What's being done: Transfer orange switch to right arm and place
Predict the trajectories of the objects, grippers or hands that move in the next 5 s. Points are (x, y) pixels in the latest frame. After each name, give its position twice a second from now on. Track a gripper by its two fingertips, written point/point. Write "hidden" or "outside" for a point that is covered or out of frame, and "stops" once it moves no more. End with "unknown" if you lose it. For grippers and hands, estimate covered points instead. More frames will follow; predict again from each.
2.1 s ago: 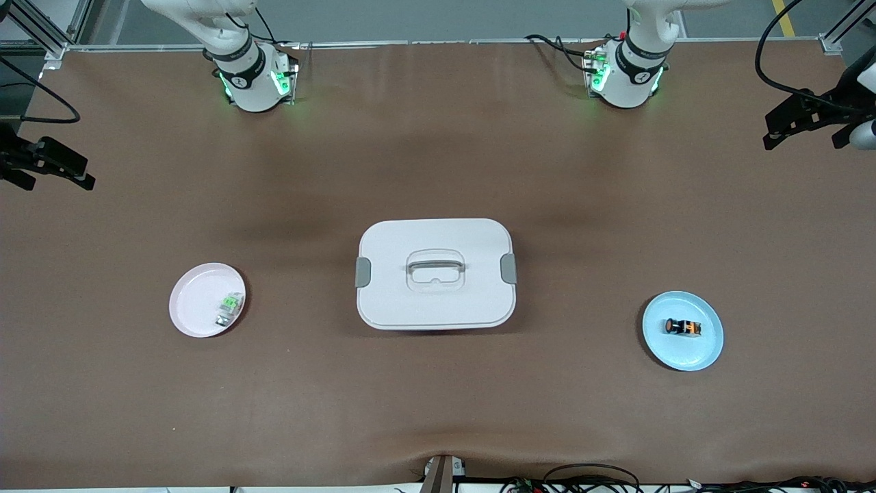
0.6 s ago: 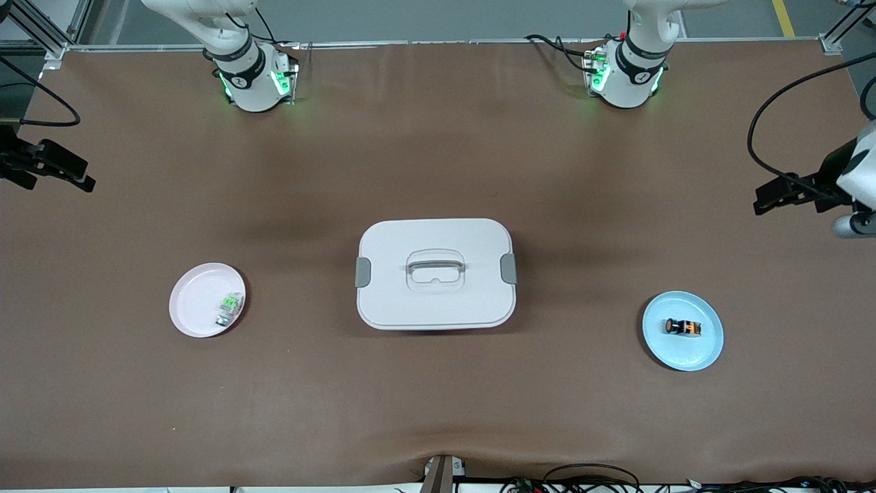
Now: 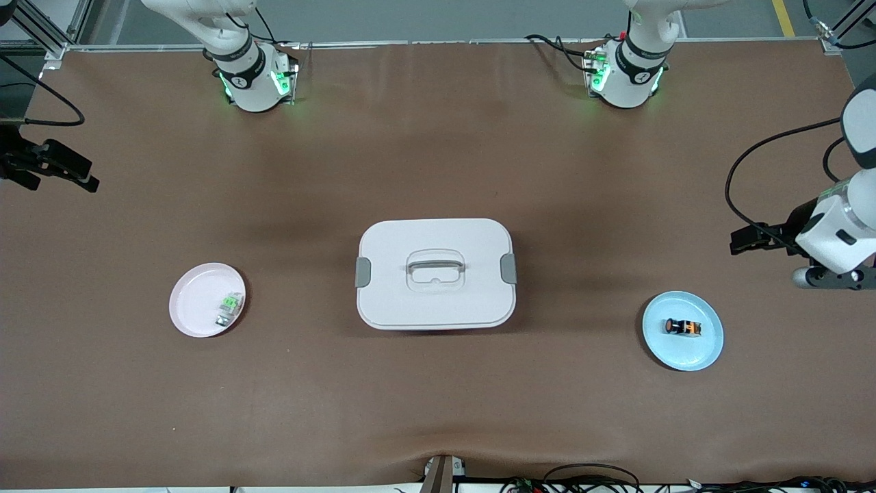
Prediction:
robot's left gripper: (734, 251)/(786, 251) (719, 284)/(767, 287) (691, 298)/(734, 303) (685, 305)/(726, 315) (678, 312)/(717, 321) (677, 322)/(715, 331) (675, 325)/(713, 333) (672, 327)/(708, 335) (669, 327)/(702, 335) stops

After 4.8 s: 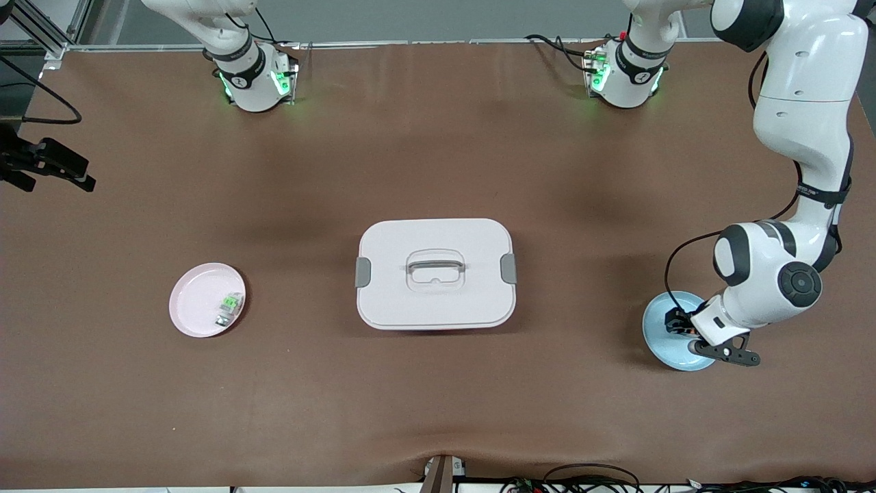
orange and black switch: (683, 327) (690, 322) (681, 308) (631, 296) (578, 284) (509, 268) (448, 244) (399, 215) (378, 198) (373, 192) (372, 192)
robot's left gripper: (671, 328)/(699, 335) (679, 325)/(708, 332) (669, 310)/(698, 315) (636, 300)/(664, 298) (574, 291)/(601, 280) (498, 285)/(520, 263) (441, 263)/(457, 235) (393, 234)/(407, 205) (371, 214)/(385, 185) stops
robot's right gripper: (34, 186)/(90, 186) (34, 186)/(90, 187) (35, 185)/(90, 188) (35, 184)/(89, 189) (36, 184)/(89, 190) (29, 183)/(84, 189) (38, 178)/(91, 184) (75, 184)/(124, 187) (138, 185)/(173, 184) (235, 159)/(265, 155) (329, 139)/(363, 129)

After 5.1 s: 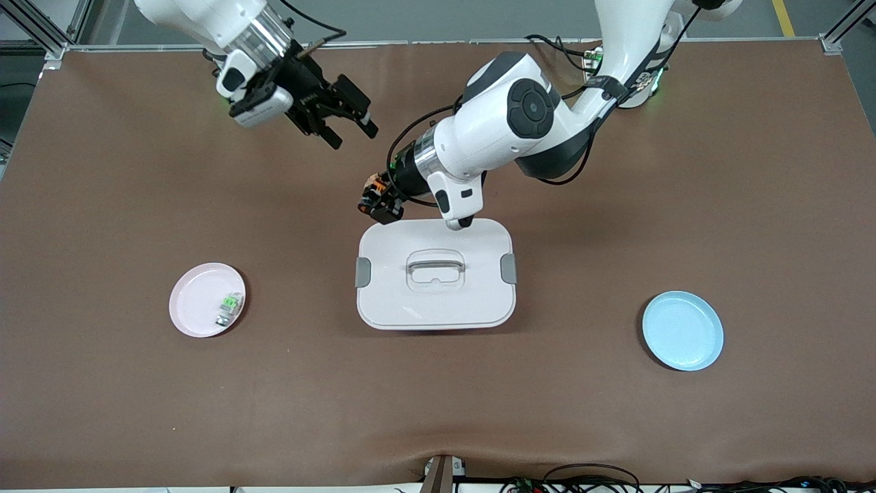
orange and black switch: (372, 192) (374, 193) (374, 193) (375, 194) (375, 195) (375, 196) (377, 198) (375, 203) (341, 213) (257, 238) (215, 262)
robot's left gripper: (369, 211)/(381, 181) (370, 212)/(382, 182) (370, 211)/(383, 181) (371, 212)/(383, 182) (372, 213)/(384, 183) (372, 213)/(385, 183) (372, 218)/(389, 177) (386, 224)/(401, 182) (432, 238)/(446, 194) (494, 267)/(510, 224) (577, 296)/(597, 256)
robot's right gripper: (340, 146)/(374, 136) (350, 178)/(383, 173) (356, 189)/(388, 184) (363, 194)/(395, 189) (378, 195)/(397, 192) (382, 196)/(396, 194) (384, 196)/(398, 194) (384, 200)/(399, 196) (346, 214)/(362, 203) (250, 245)/(262, 230) (177, 282)/(184, 266)

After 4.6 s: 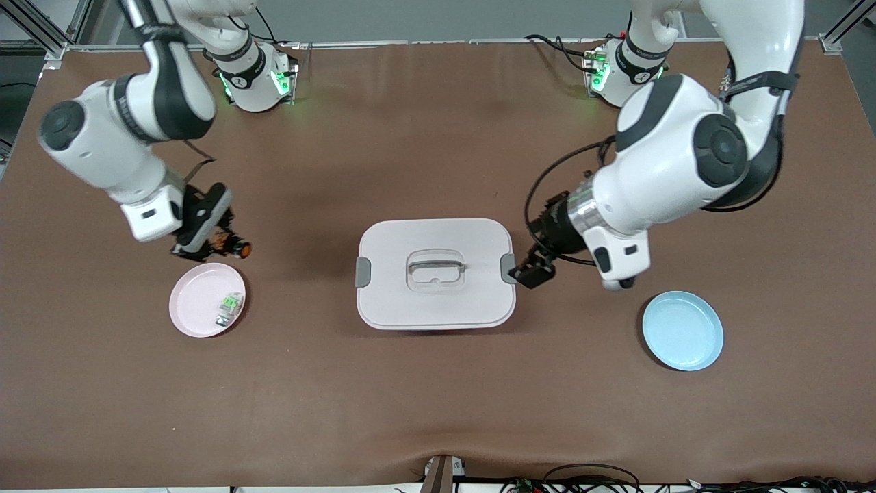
orange and black switch: (231, 245) (209, 267) (191, 287) (195, 295) stops
robot's left gripper: (511, 273)/(528, 230) (594, 297)/(618, 259) (662, 290)/(698, 263) (719, 274)/(767, 258) (753, 239)/(810, 232) (774, 210)/(836, 203) (762, 180)/(825, 173) (749, 159)/(809, 152) (737, 158)/(797, 153) (746, 156)/(808, 156) (752, 155)/(814, 156)
robot's right gripper: (223, 255)/(234, 238) (176, 289)/(182, 273) (182, 300)/(188, 285) (188, 306)/(193, 291) (189, 306)/(195, 291) (180, 310)/(192, 282) (174, 310)/(185, 275) (128, 311)/(144, 271) (82, 279)/(125, 249) (57, 227)/(113, 213) (42, 195)/(97, 197)

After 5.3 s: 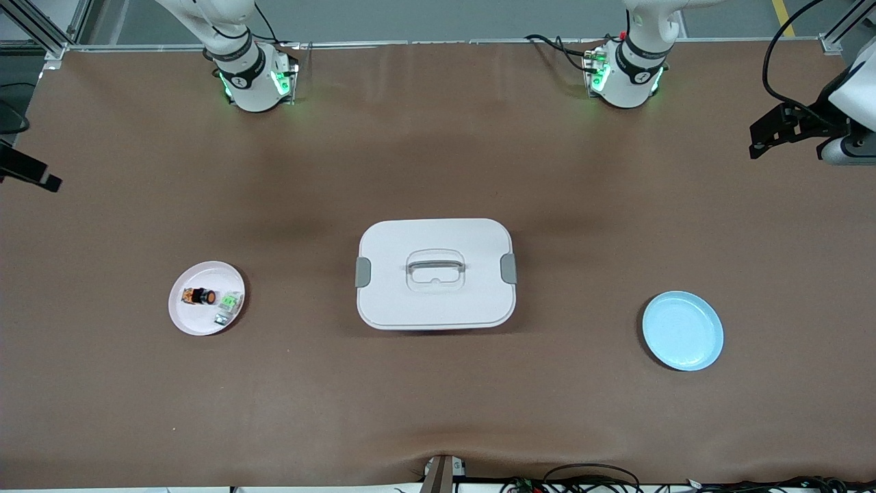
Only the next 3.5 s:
robot's right gripper: (4, 177)/(55, 186) (5, 178)/(59, 184) (15, 169)/(72, 167) (17, 157)/(75, 155) (23, 152)/(79, 151) (29, 160)/(85, 160) (27, 171)/(83, 171) (25, 173)/(81, 174)

